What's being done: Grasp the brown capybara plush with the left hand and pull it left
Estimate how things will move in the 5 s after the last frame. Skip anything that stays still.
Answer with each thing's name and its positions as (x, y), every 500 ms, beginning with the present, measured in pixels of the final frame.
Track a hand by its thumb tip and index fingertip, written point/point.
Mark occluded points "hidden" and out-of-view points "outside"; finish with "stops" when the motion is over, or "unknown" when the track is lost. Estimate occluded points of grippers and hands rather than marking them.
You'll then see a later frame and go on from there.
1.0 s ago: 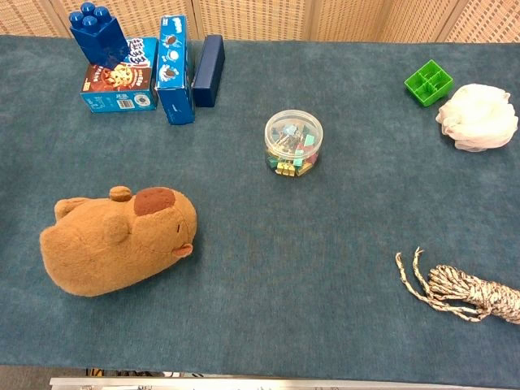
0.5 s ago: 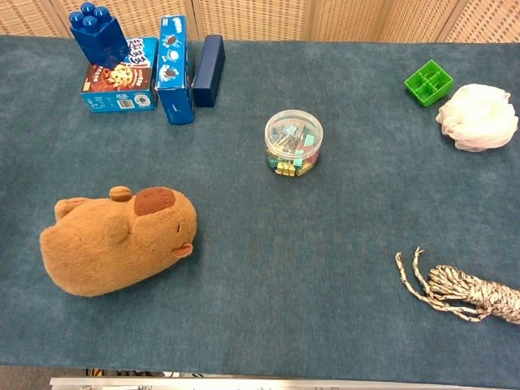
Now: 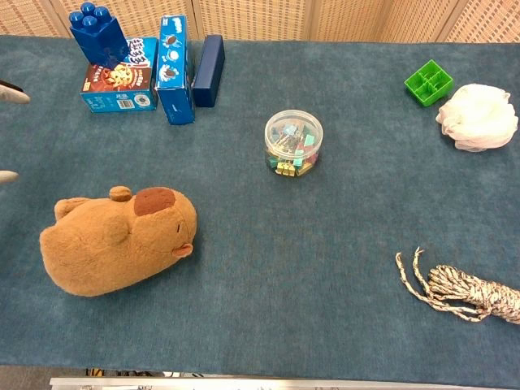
left robot hand: (17, 175)/(29, 100) (46, 142)/(87, 114) (68, 175)/(103, 140) (88, 202)/(118, 159) (123, 215)/(148, 170) (138, 227)/(161, 181) (131, 223)/(156, 176) (132, 219)/(159, 169) (133, 225)/(154, 176) (137, 223)/(161, 171) (141, 234)/(162, 181)

